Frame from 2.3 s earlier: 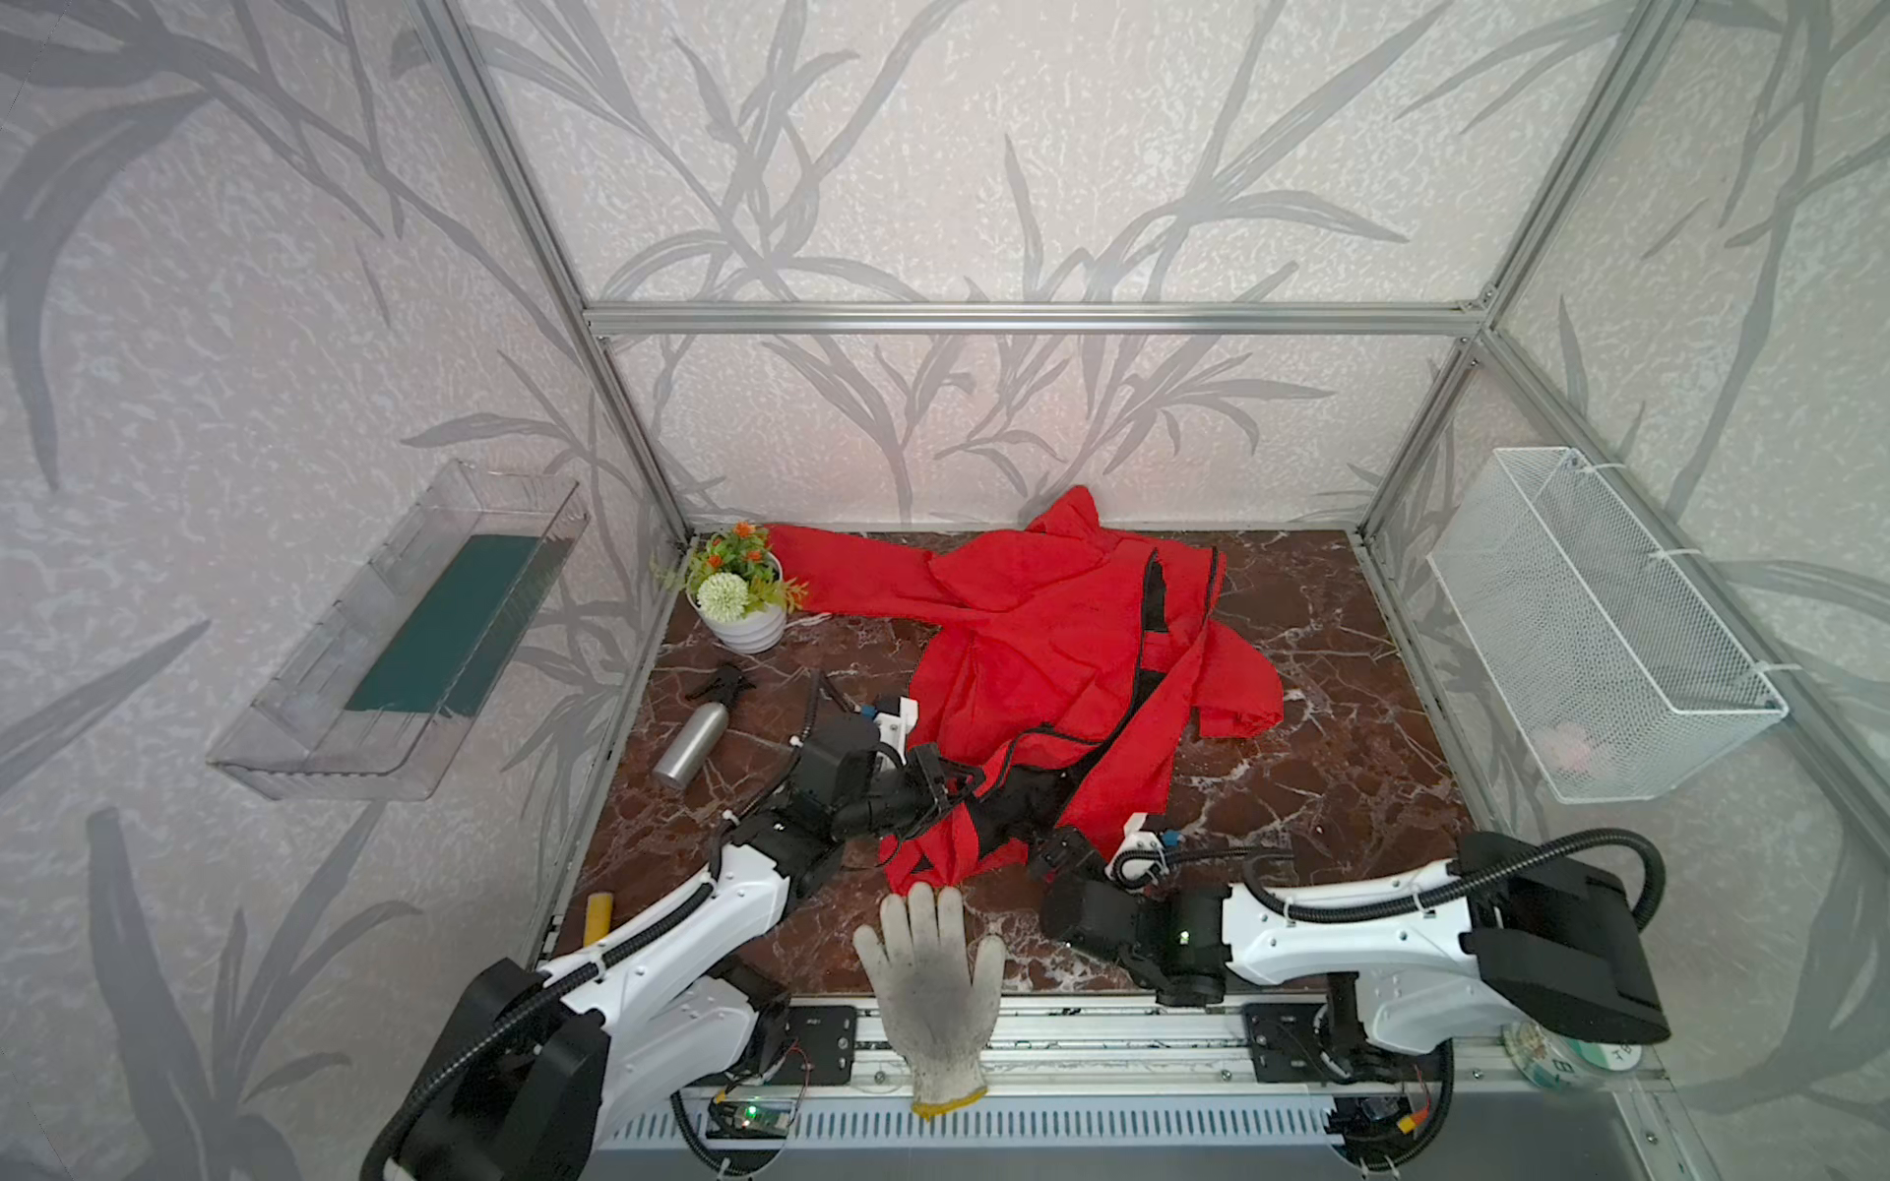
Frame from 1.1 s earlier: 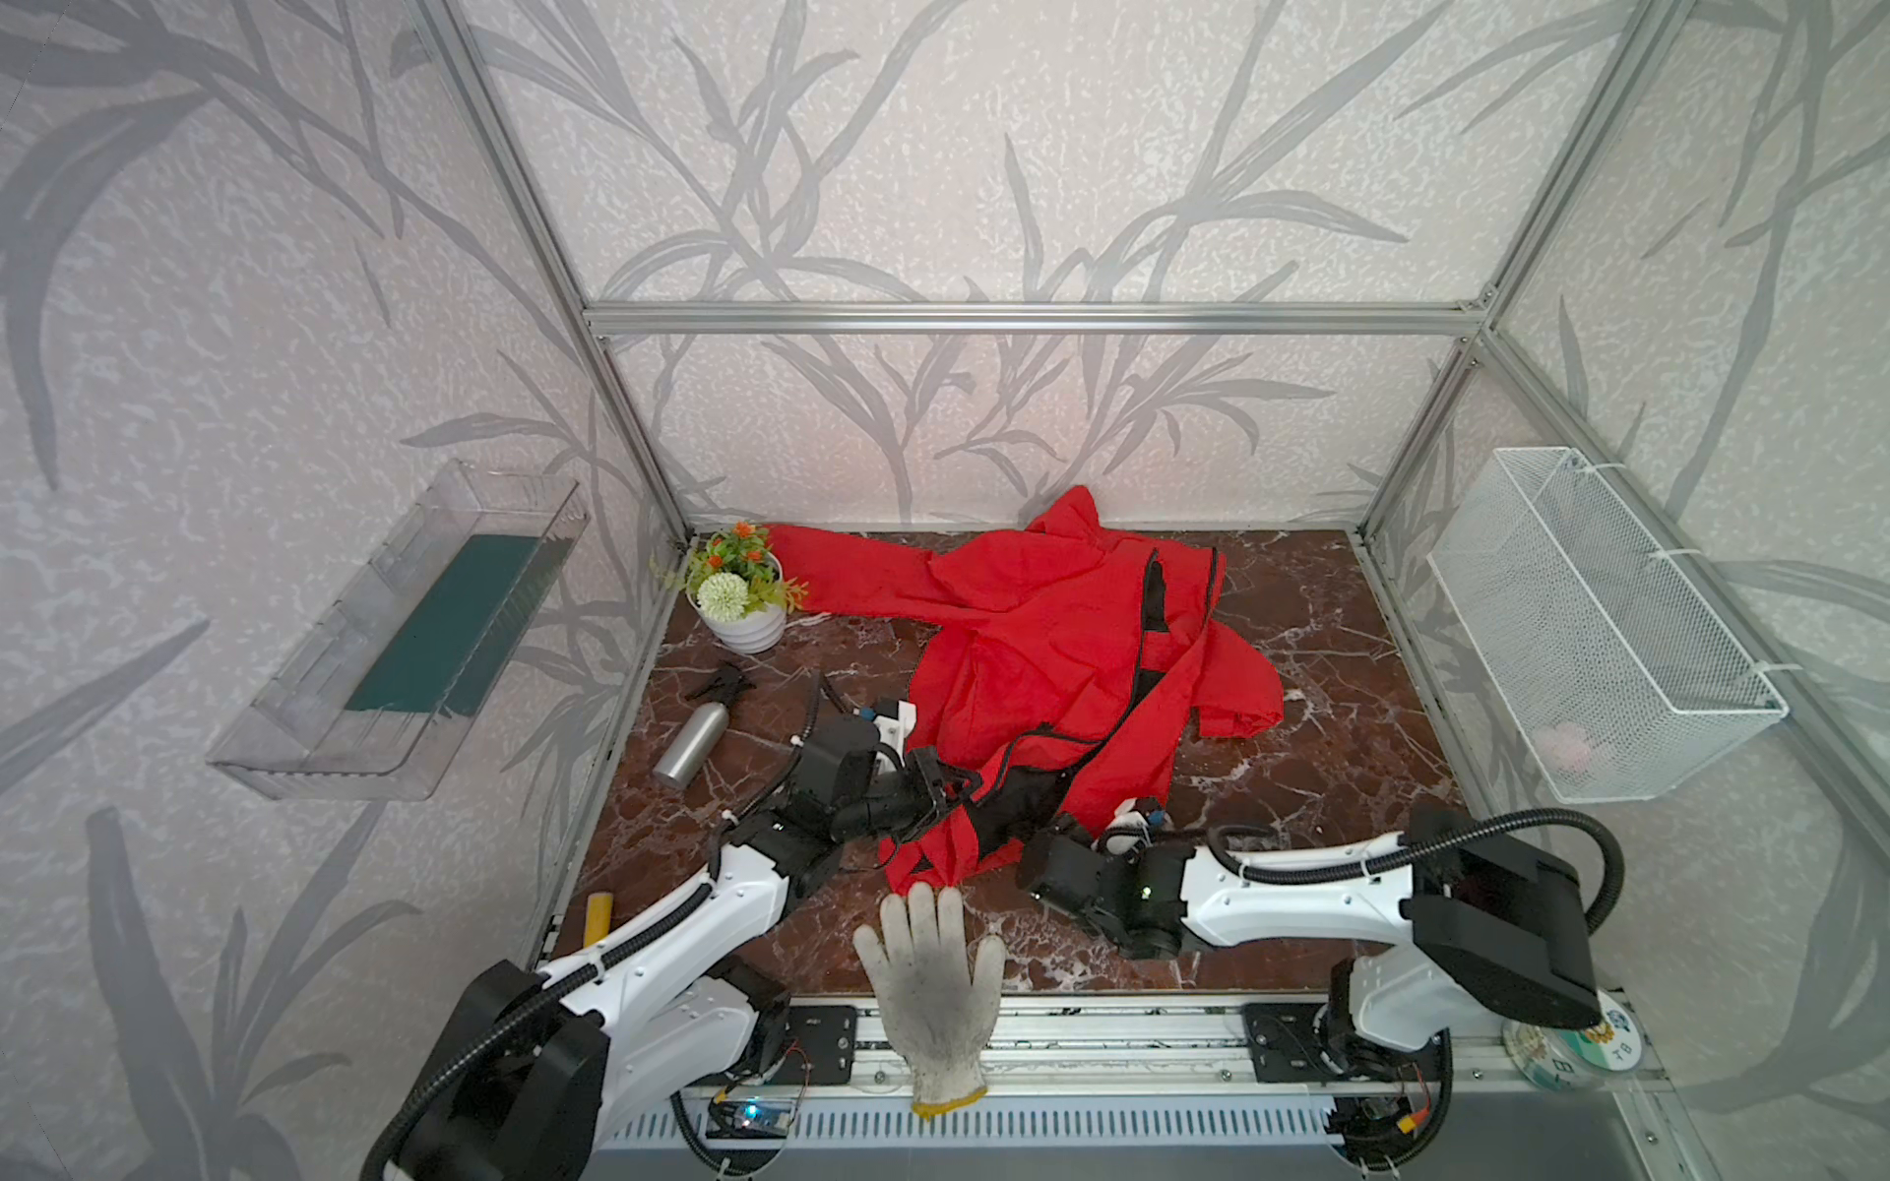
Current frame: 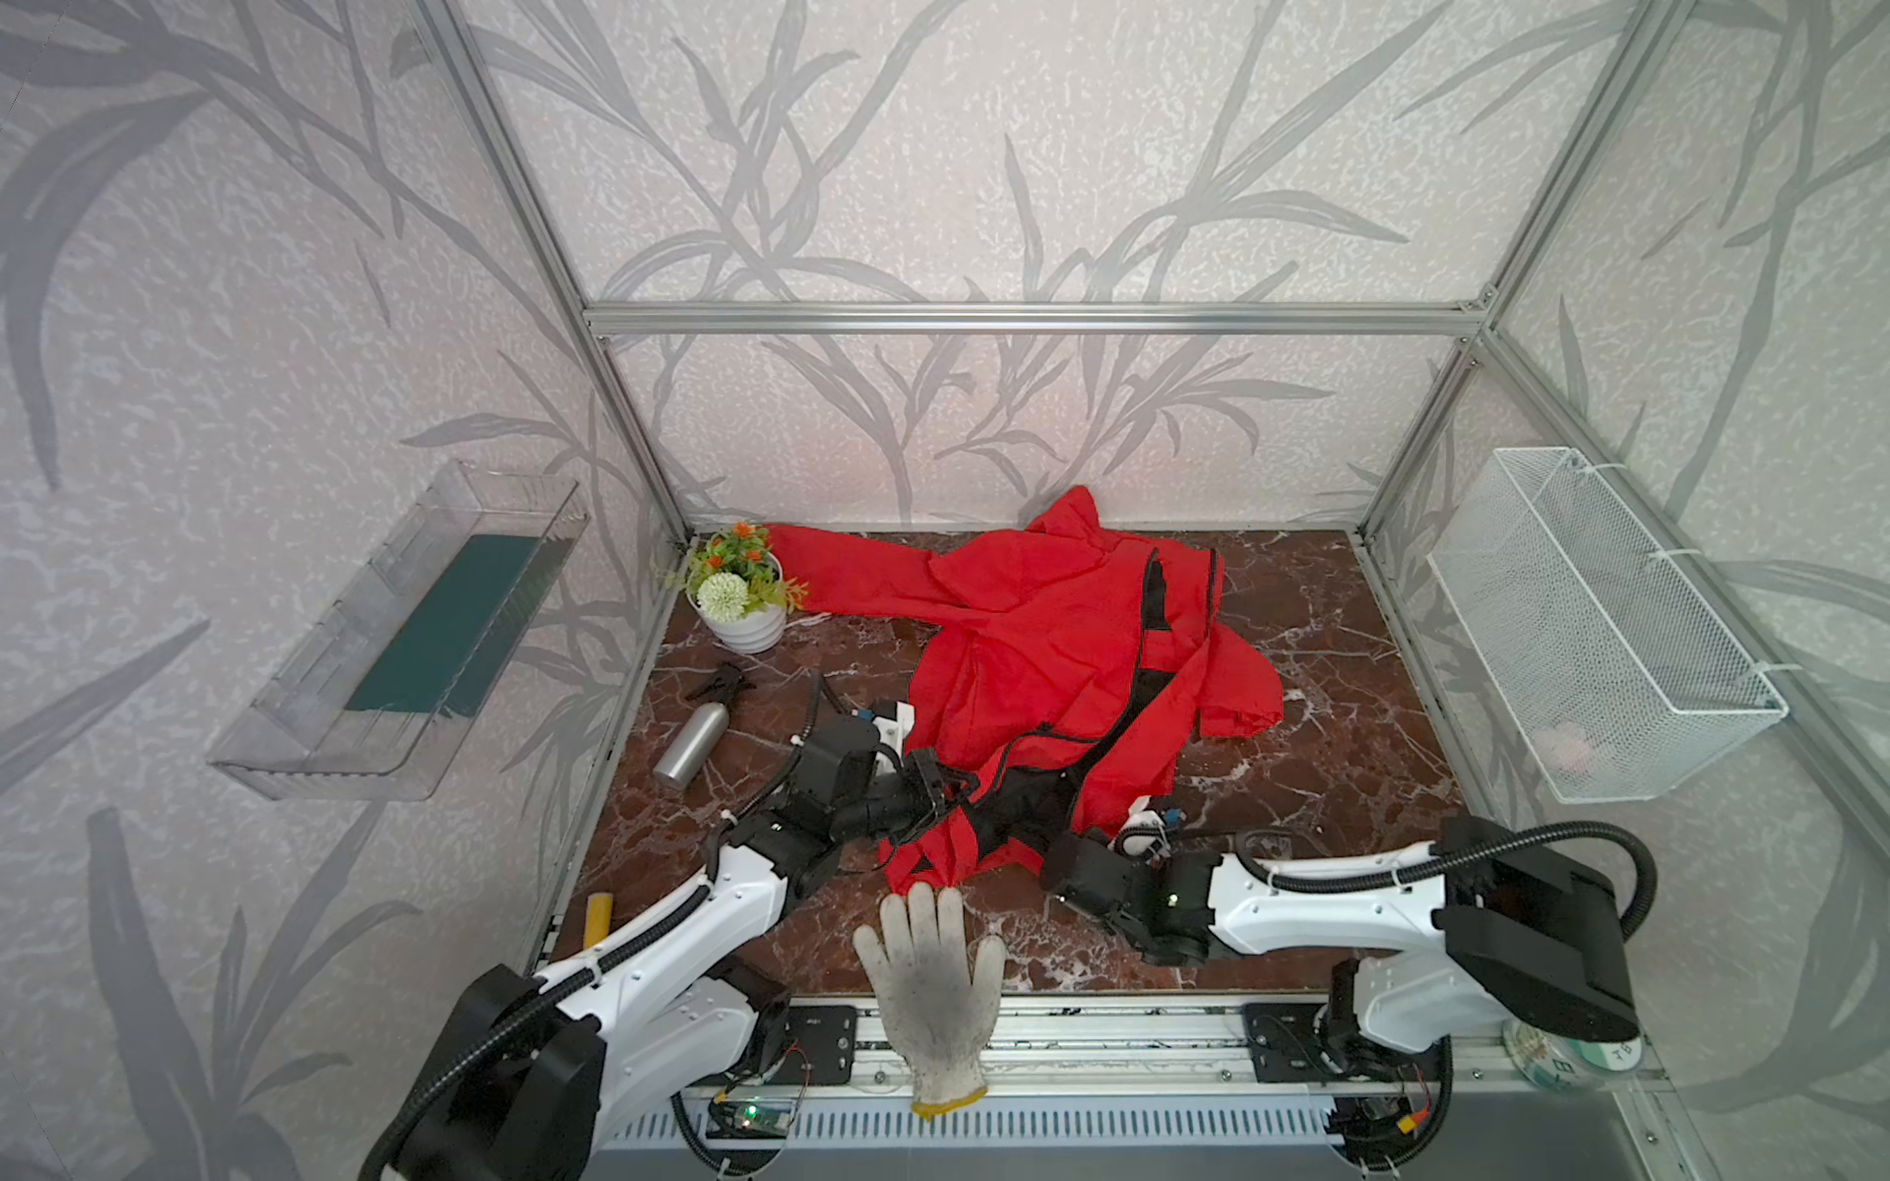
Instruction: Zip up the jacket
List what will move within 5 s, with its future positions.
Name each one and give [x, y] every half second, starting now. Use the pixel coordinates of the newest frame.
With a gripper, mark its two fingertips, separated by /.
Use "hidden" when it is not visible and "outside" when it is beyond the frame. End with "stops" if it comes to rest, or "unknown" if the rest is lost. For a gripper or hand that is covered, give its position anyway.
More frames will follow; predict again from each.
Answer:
left gripper: [978, 774]/[978, 785] [992, 741]/[992, 753] [995, 729]/[995, 741] [991, 694]/[992, 706] [987, 652]/[990, 664] [997, 634]/[1002, 643] [1008, 617]/[1013, 623] [1015, 598]/[1022, 604] [1020, 580]/[1026, 586] [1025, 562]/[1031, 567] [1025, 544]/[1031, 550]
right gripper: [1039, 841]/[1054, 830] [1043, 824]/[1048, 815] [1113, 797]/[1119, 788] [1123, 719]/[1129, 714] [1124, 677]/[1131, 674] [1104, 662]/[1112, 659] [1084, 648]/[1093, 645] [1072, 637]/[1081, 634] [1067, 629]/[1076, 626] [1065, 622]/[1074, 619] [1077, 615]/[1086, 612]

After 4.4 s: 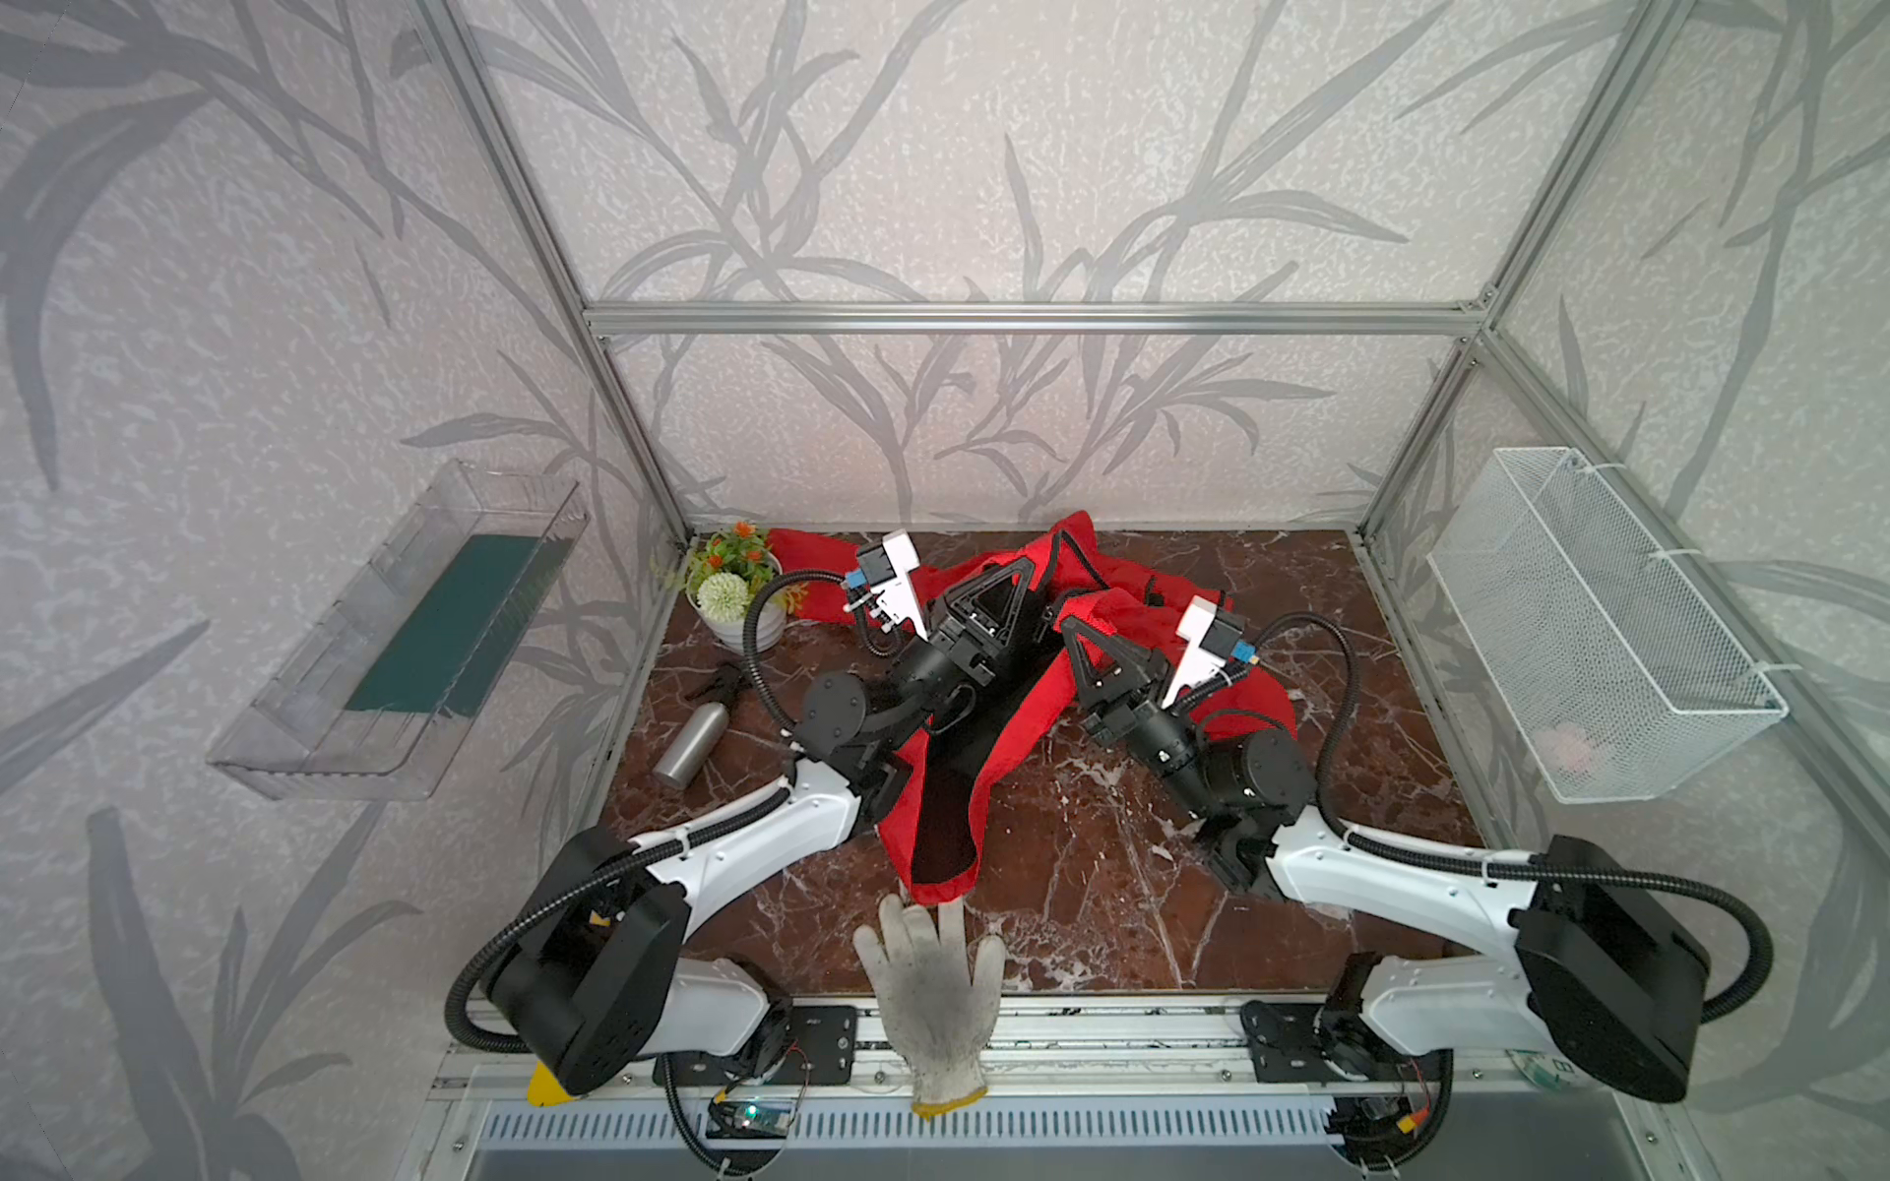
right gripper: [1063, 623]/[1072, 620] [1075, 616]/[1084, 613] [1085, 608]/[1094, 605] [1081, 601]/[1090, 598] [1072, 598]/[1081, 595] [1072, 596]/[1081, 593] [1072, 592]/[1081, 589] [1072, 585]/[1081, 582] stops

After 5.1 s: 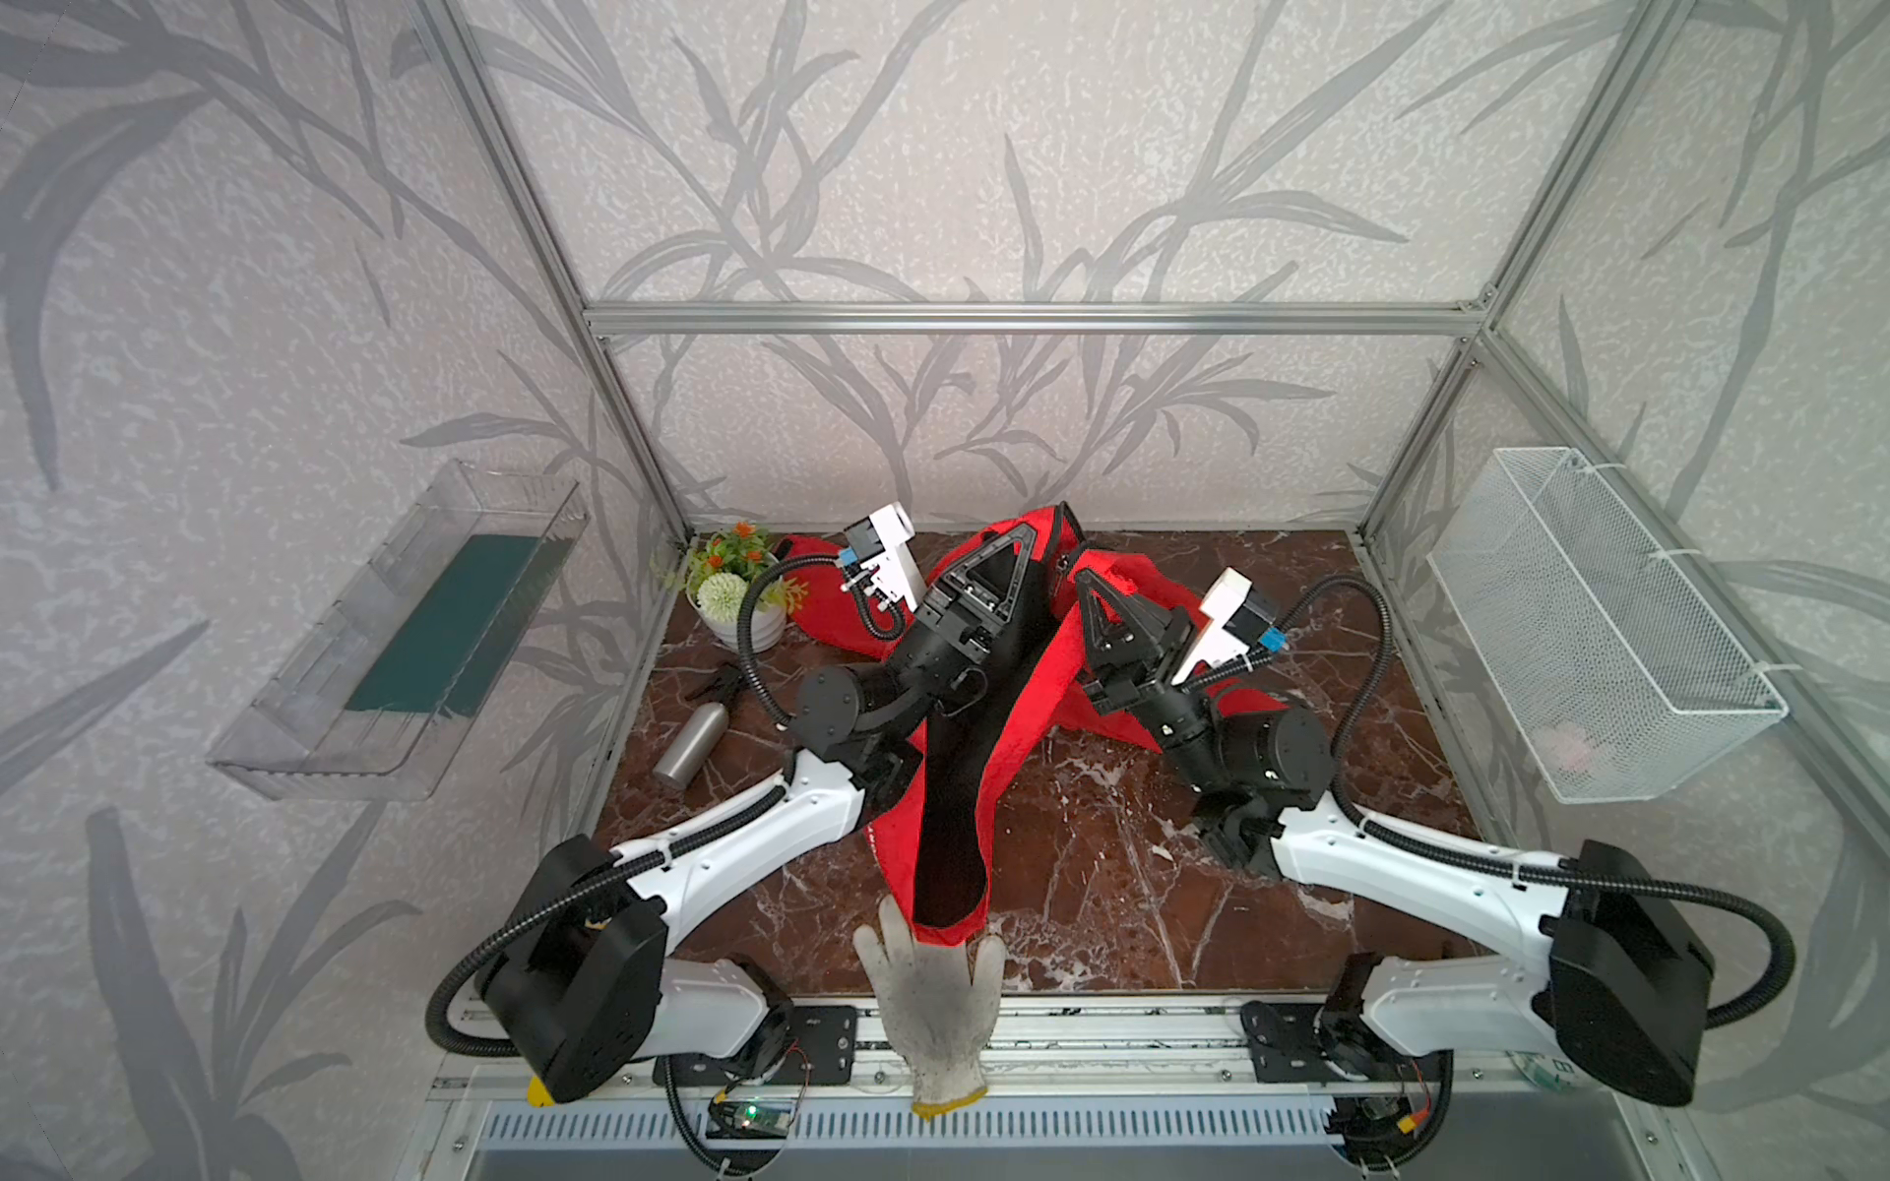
left gripper: [1025, 526]/[1031, 531] [1019, 490]/[1028, 496] [1028, 481]/[1036, 487] [1019, 461]/[1028, 466] [1016, 458]/[1025, 464] [1006, 452]/[1015, 458] [999, 452]/[1008, 458] stops
right gripper: [1078, 576]/[1087, 573] [1093, 579]/[1101, 576] [1093, 564]/[1101, 558] [1066, 558]/[1075, 552] [1078, 546]/[1087, 543] [1056, 534]/[1065, 528] [1050, 529]/[1058, 523] [1043, 525]/[1052, 519] stops

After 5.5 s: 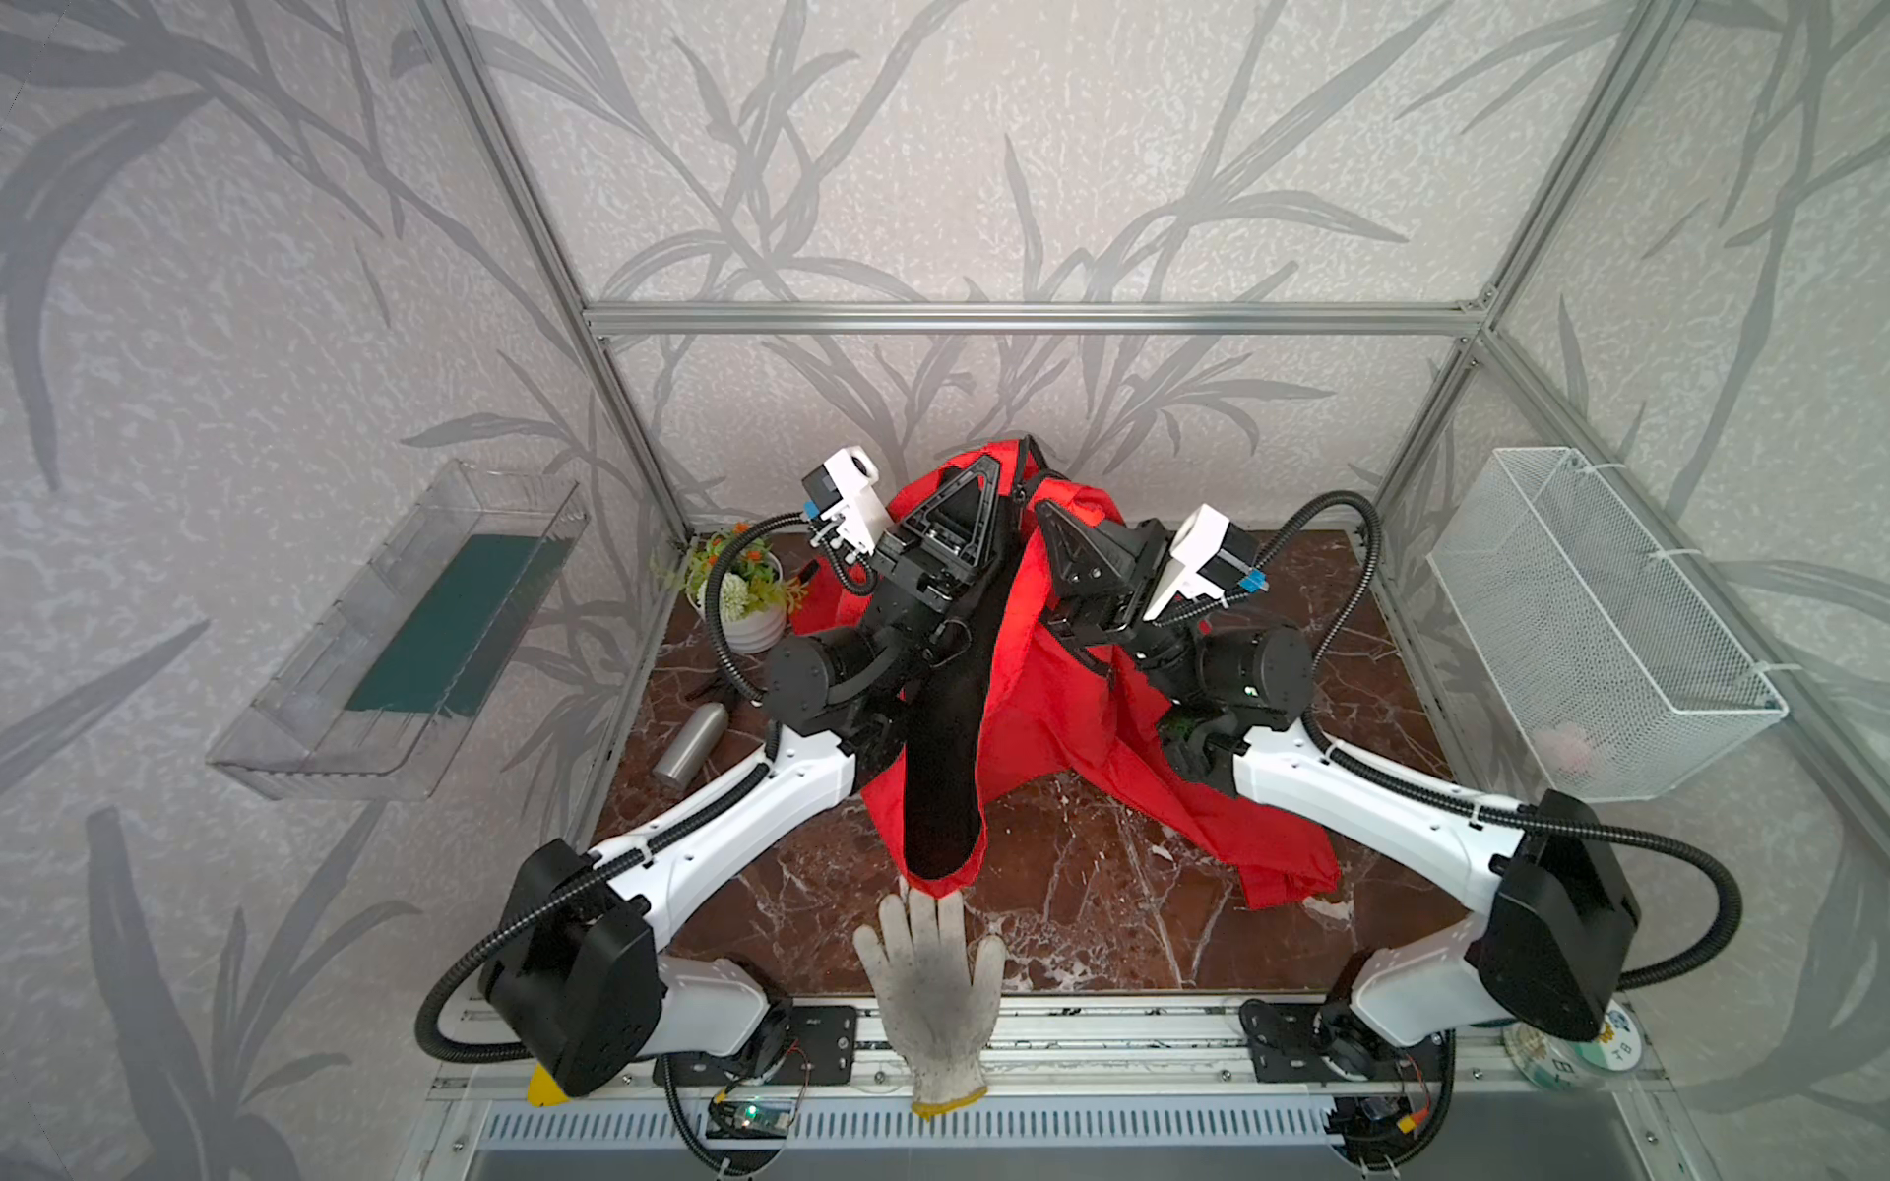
left gripper: [989, 458]/[998, 464] [978, 472]/[987, 478] [968, 485]/[977, 488] [956, 491]/[965, 493] [951, 496]/[959, 499] [948, 497]/[957, 500] [949, 501]/[958, 504] [951, 508]/[960, 511] [954, 517]/[963, 520] [969, 517]/[978, 520] [979, 518]/[988, 521]
right gripper: [1036, 508]/[1045, 505] [1031, 512]/[1040, 507] [1024, 514]/[1033, 508] [1015, 520]/[1024, 517] [1007, 526]/[1016, 523] [1003, 527]/[1012, 524] [999, 527]/[1007, 524] [992, 531]/[1001, 528] [995, 526]/[1004, 523] [1007, 523]/[1016, 520] [1020, 528]/[1029, 526]

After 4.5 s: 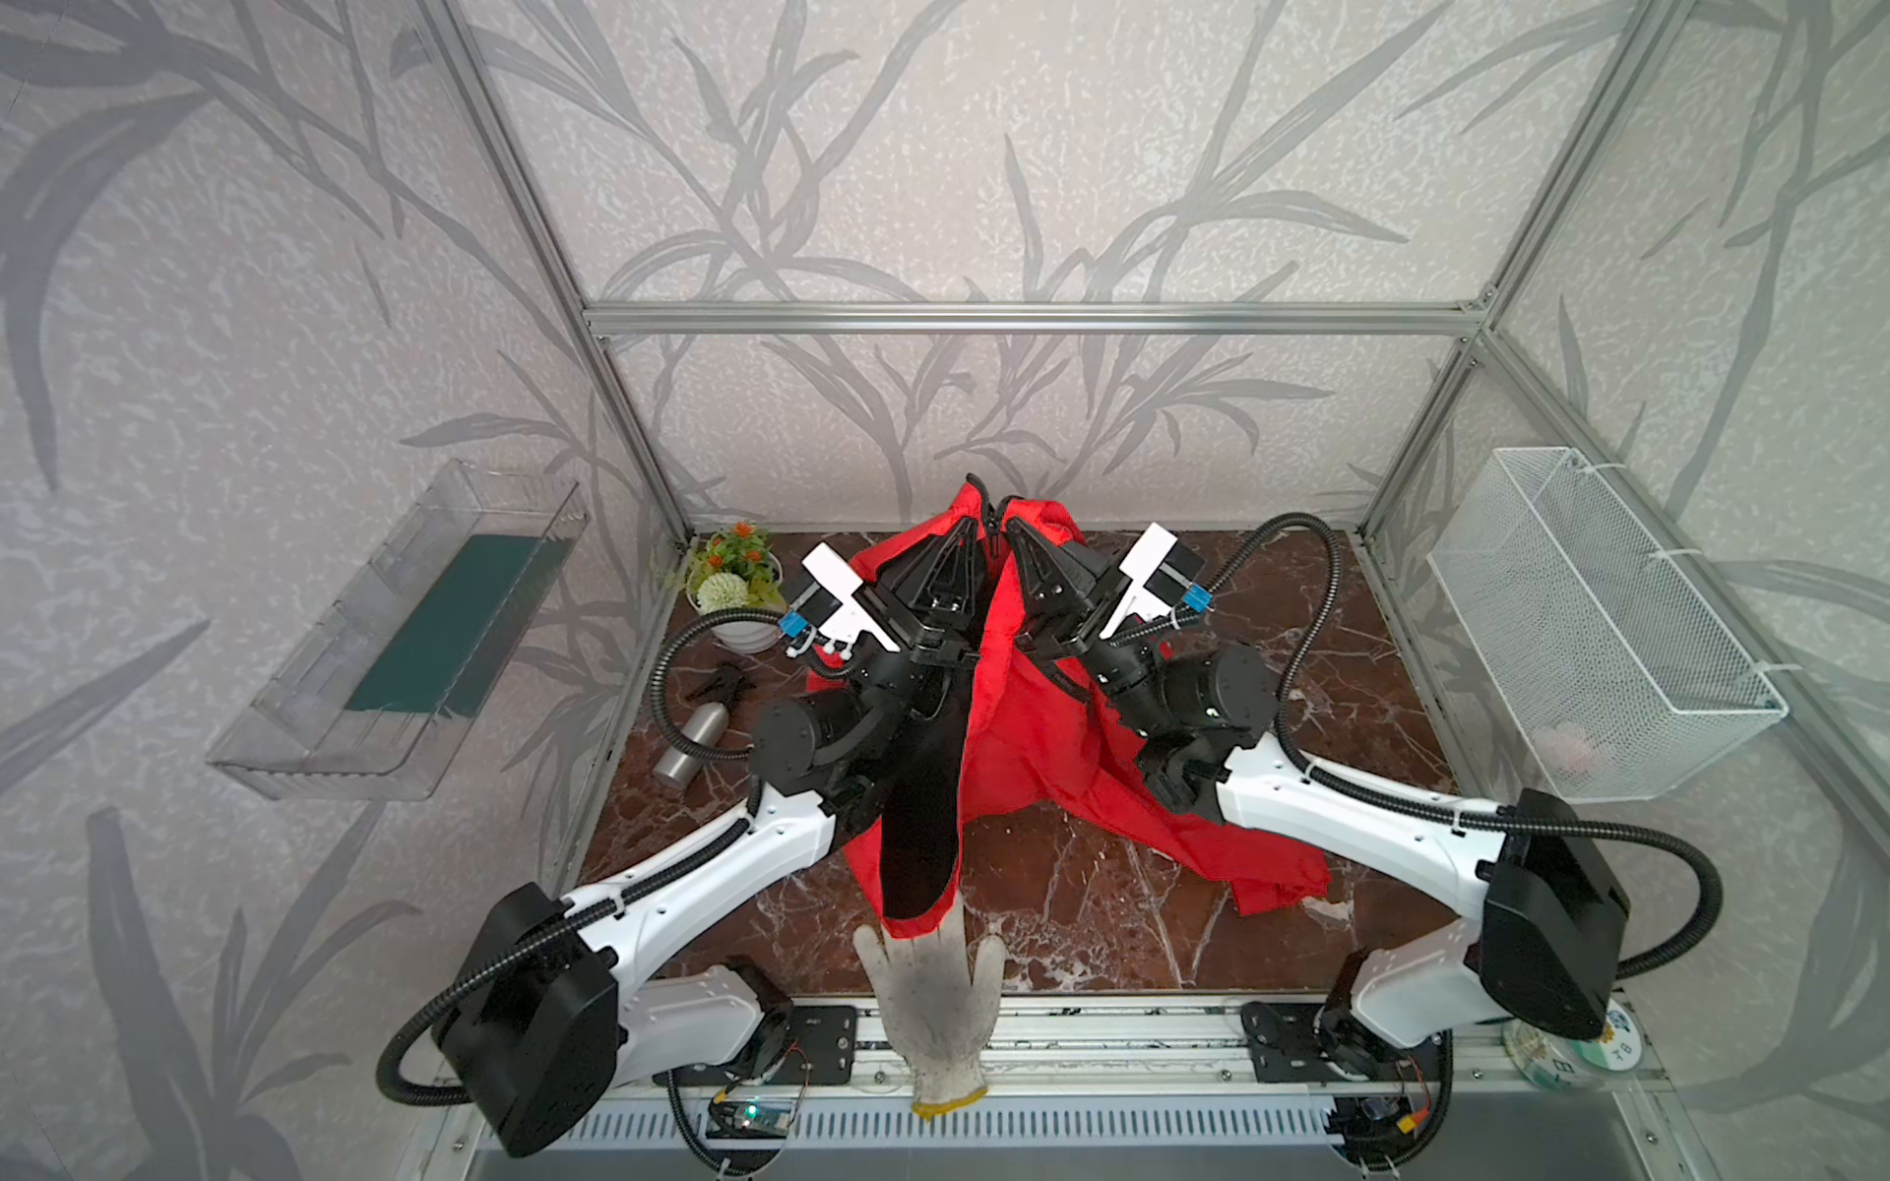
red jacket: [1022, 697] [1025, 703] [1025, 702] [1024, 700] [1023, 702] [1022, 703] [1022, 700] [1022, 700] [1025, 708] [1033, 730] [1036, 741]
left gripper: [969, 517]/[978, 520] [979, 518]/[988, 521] [985, 514]/[994, 517] [992, 516]/[1001, 519] [990, 513]/[999, 516] [987, 511]/[996, 514] [981, 511]/[990, 514] [978, 518]/[987, 521] [992, 531]/[1000, 535] [1019, 561]/[1026, 566] [1034, 585]/[1039, 591]
right gripper: [1007, 523]/[1016, 520] [1020, 528]/[1029, 526] [1027, 528]/[1035, 525] [1033, 527]/[1042, 524] [1027, 536]/[1036, 533] [1027, 538]/[1036, 535] [1017, 532]/[1026, 529] [1008, 519]/[1017, 516] [1014, 527]/[1023, 524] [1039, 560]/[1047, 557] [1055, 588]/[1064, 585]

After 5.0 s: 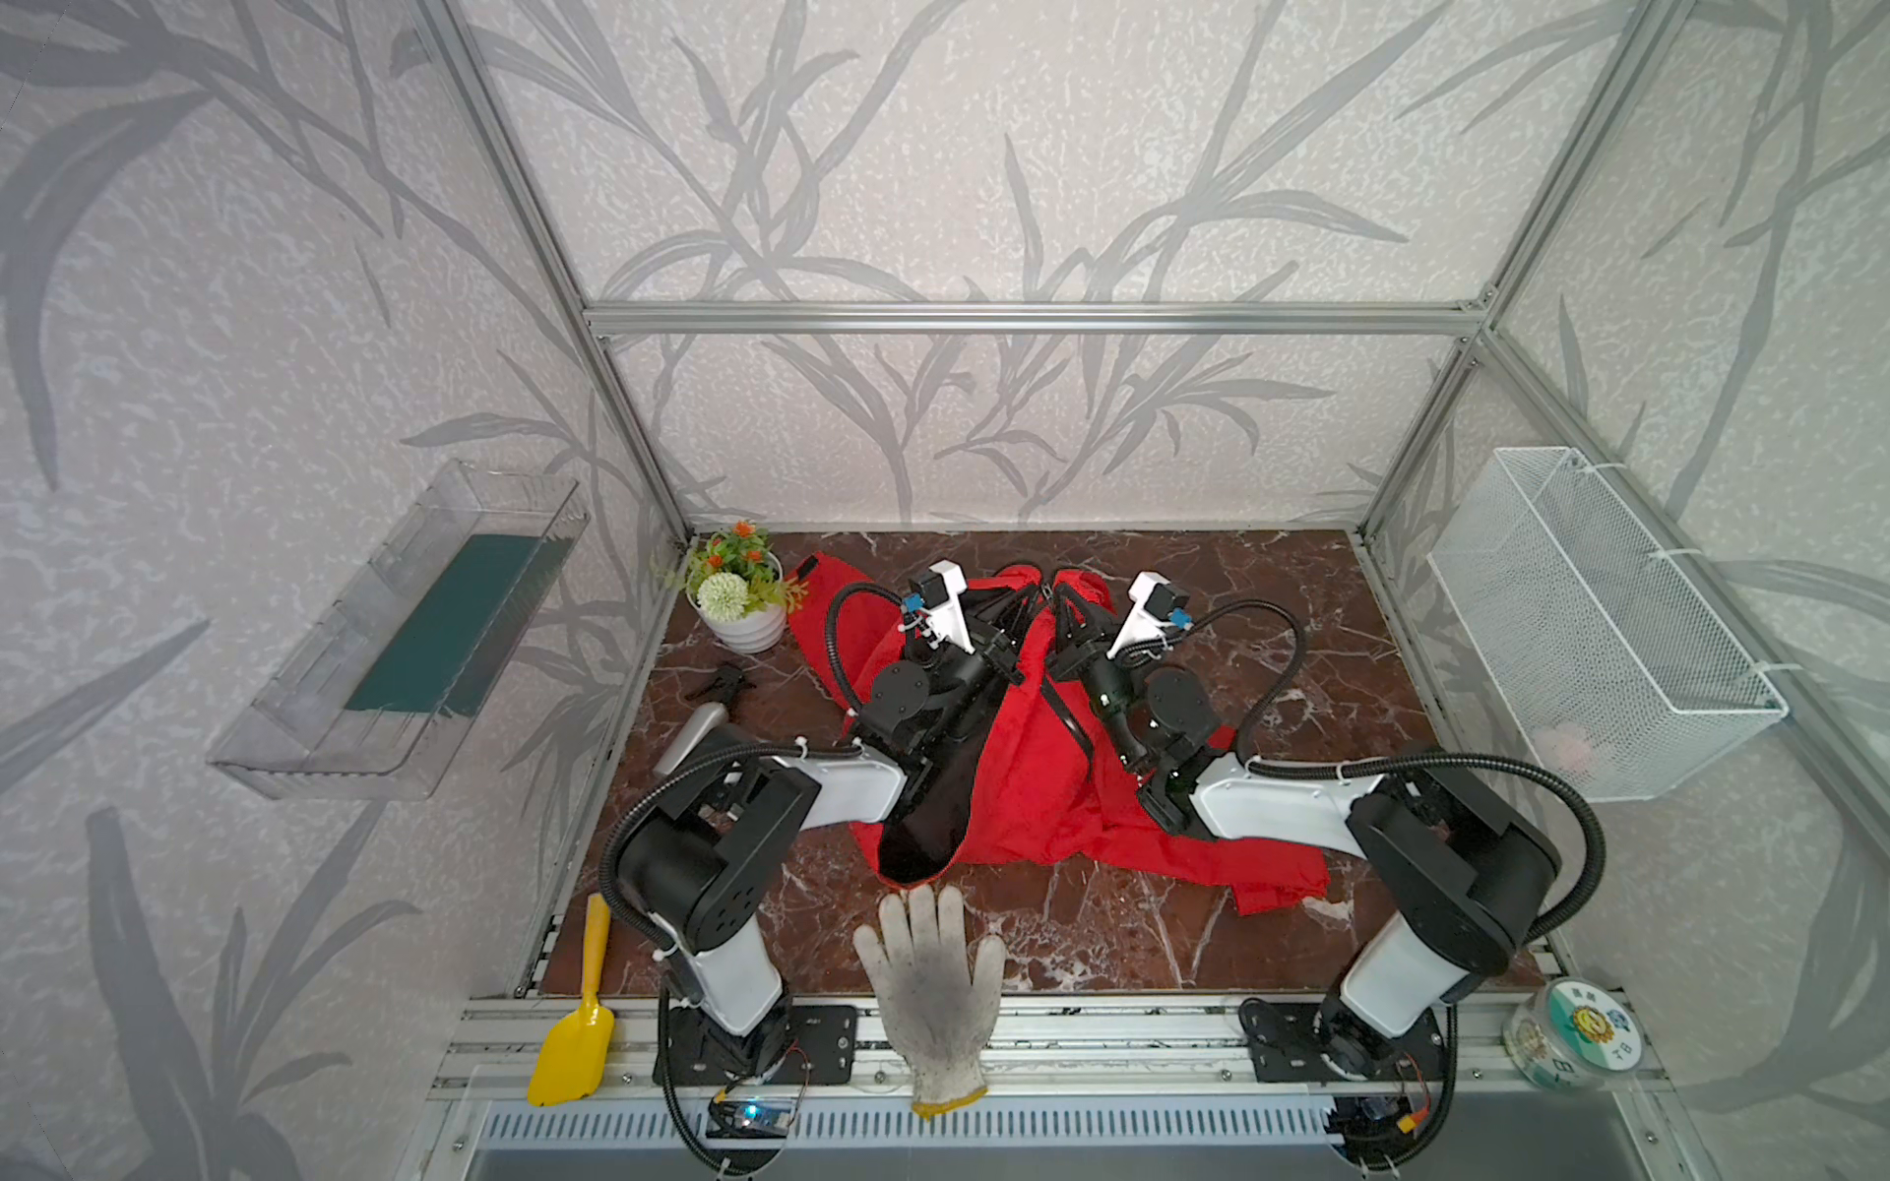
right gripper: [1054, 588]/[1063, 585] [1060, 594]/[1081, 595] [1077, 607]/[1110, 607] [1096, 623]/[1127, 630] [1100, 618]/[1120, 631] [1095, 592]/[1108, 606] [1078, 573]/[1089, 587] stops

